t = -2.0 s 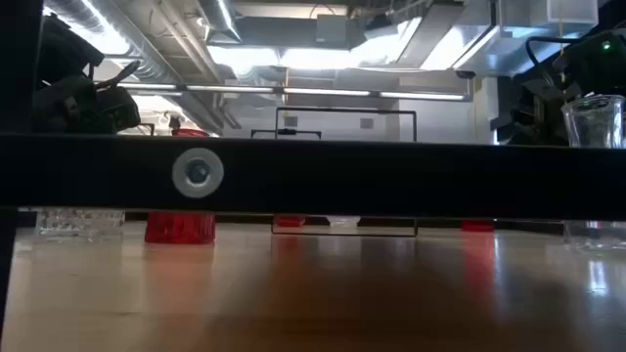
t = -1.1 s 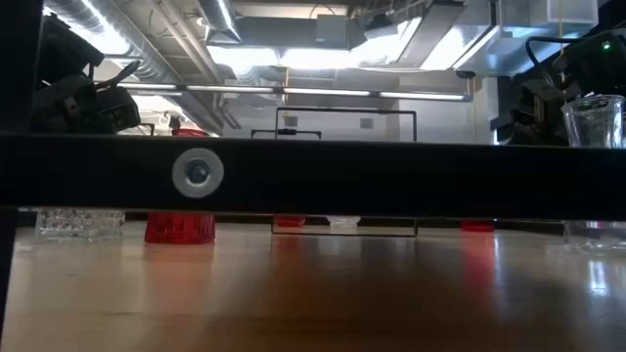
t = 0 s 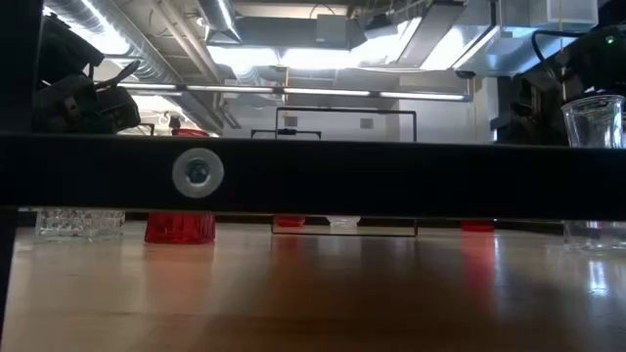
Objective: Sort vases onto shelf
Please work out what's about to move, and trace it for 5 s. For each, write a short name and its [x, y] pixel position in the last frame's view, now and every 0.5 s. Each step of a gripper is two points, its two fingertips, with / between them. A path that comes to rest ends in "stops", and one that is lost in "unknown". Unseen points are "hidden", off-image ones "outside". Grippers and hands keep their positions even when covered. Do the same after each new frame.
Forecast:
robot's left gripper: [146, 190]/[142, 179] [160, 186]/[155, 184] [182, 50]/[182, 34] outside outside outside [187, 3]/outside stops
robot's right gripper: [472, 165]/[472, 165] [460, 123]/[460, 123] [497, 65]/[497, 65] outside outside [430, 96]/[446, 98] [454, 156]/[471, 157] [461, 171]/[479, 170] [470, 143]/[490, 142] [469, 166]/[490, 170] [468, 182]/[489, 185]

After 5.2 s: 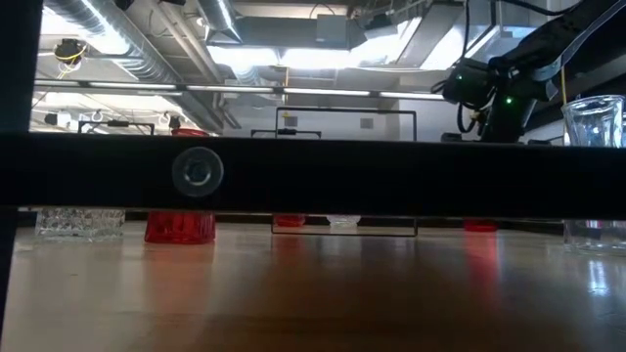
red ribbed bottle vase: [479, 197] [477, 197] [474, 197] [473, 197] [473, 197] [473, 197] [476, 197] [478, 196] [469, 196] [461, 187] [457, 146]
robot's left gripper: [187, 4]/outside [187, 4]/outside [187, 4]/outside [187, 4]/outside [186, 6]/outside [194, 18]/[199, 8] [200, 23]/[204, 13] [200, 23]/[204, 13] [200, 23]/[204, 13] stops
robot's right gripper: [469, 184]/[487, 187] [474, 186]/[475, 186] [469, 184]/[469, 184] [466, 181]/[467, 181] [458, 160]/[485, 162] [460, 170]/[494, 170] [456, 173]/[488, 175] [466, 186]/[485, 188] [466, 187]/[477, 188] [448, 184]/[459, 186] [451, 149]/[461, 150]

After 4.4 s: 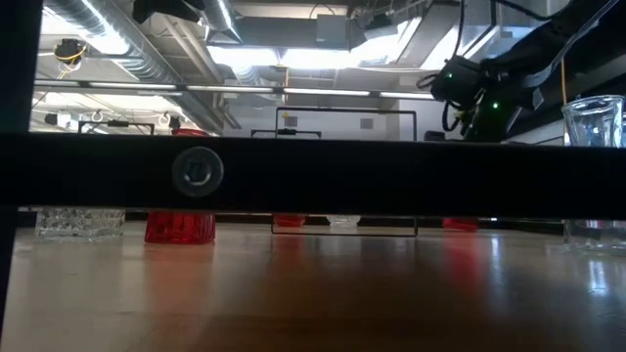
red ribbed bottle vase: [462, 196] [458, 154] [454, 113] [445, 78] [429, 62] [399, 111] [366, 134] [355, 147] stops
black metal shelf: [313, 176] [313, 176] [313, 176] [313, 176] [313, 176] [313, 176] [316, 176] [323, 176] stops
robot's left gripper: [201, 20]/[205, 10] [201, 19]/[205, 8] [201, 18]/[205, 8] [204, 15]/[208, 4] [204, 15]/[208, 5] [204, 15]/[208, 5] [204, 15]/[208, 4] [204, 14]/[208, 2] [204, 13]/[208, 2] [205, 21]/[207, 10] [83, 76]/[70, 57]
robot's right gripper: [451, 186]/[461, 187] [453, 159]/[463, 160] [447, 103]/[456, 106] [431, 43]/[437, 53] [405, 27]/[407, 41] [375, 96]/[381, 101] [335, 115]/[341, 119] [330, 122]/[339, 128] [319, 108]/[333, 119] [333, 40]/[347, 57] outside/[389, 11]

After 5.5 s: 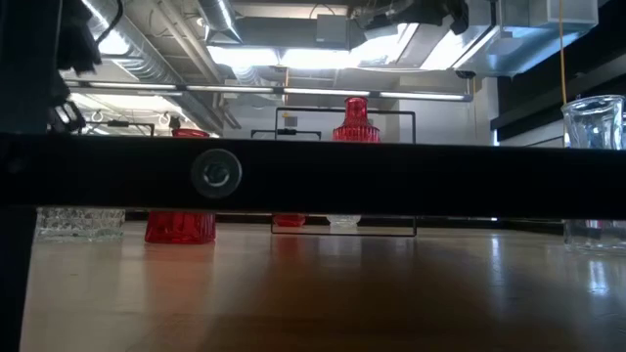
clear textured square vase: [82, 193] [82, 193] [87, 193] [100, 194] [115, 195] [116, 195] [122, 195] [124, 195] [138, 195] [148, 187] [149, 184]
robot's left gripper: [30, 90]/[12, 64] [116, 132]/[92, 91] [100, 167]/[67, 137] [125, 177]/[101, 165] [129, 185]/[116, 176] [140, 175]/[129, 164] [139, 174]/[126, 160] [139, 168]/[127, 159] [145, 173]/[137, 167] [157, 157]/[154, 152] [160, 150]/[158, 147]
robot's right gripper: [380, 1]/[393, 18] [378, 6]/[391, 22] [377, 8]/[389, 24] [376, 10]/[388, 26] [375, 9]/[388, 25] [375, 12]/[388, 28] stops

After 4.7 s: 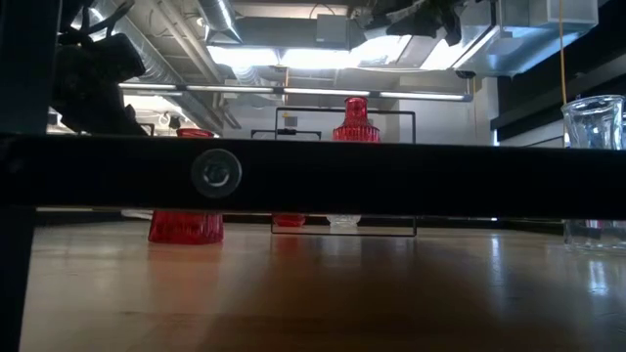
clear textured square vase: [149, 181] [149, 186] [149, 191] [150, 196] [153, 193] [157, 192] [163, 193] [169, 189] [186, 149] [234, 78] [305, 60]
robot's left gripper: [159, 154]/[156, 150] [149, 162]/[147, 160] [133, 180]/[130, 177] [140, 177]/[134, 169] [151, 172]/[152, 162] [165, 174]/[170, 164] [171, 180]/[176, 173] [175, 175]/[178, 171] [191, 146]/[194, 143] [226, 26]/[225, 14] [313, 33]/[323, 21]
robot's right gripper: [375, 15]/[387, 31] [375, 15]/[387, 31] [375, 14]/[387, 31] [375, 14]/[387, 31] [375, 14]/[387, 31] [375, 14]/[387, 31] [375, 15]/[387, 31] [375, 19]/[388, 35] [376, 22]/[389, 38] [375, 36]/[388, 51] [409, 24]/[422, 34]

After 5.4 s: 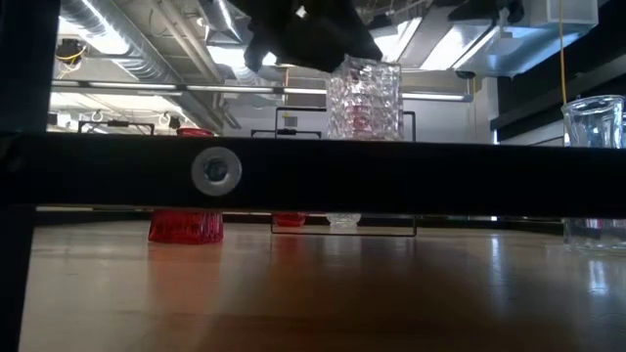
clear textured square vase: [364, 98] [369, 136] [371, 152] stops
robot's left gripper: [362, 71]/[378, 61] [368, 122]/[380, 116] [366, 129]/[383, 121] [374, 113]/[391, 102] [349, 25]/[365, 5] [156, 45]/[160, 21] outside outside outside outside outside
robot's right gripper: [438, 6]/[449, 18] [439, 3]/[449, 16] [439, 2]/[449, 16] [439, 3]/[449, 16] [438, 1]/[448, 15] [438, 1]/[448, 15] [425, 12]/[435, 25] stops

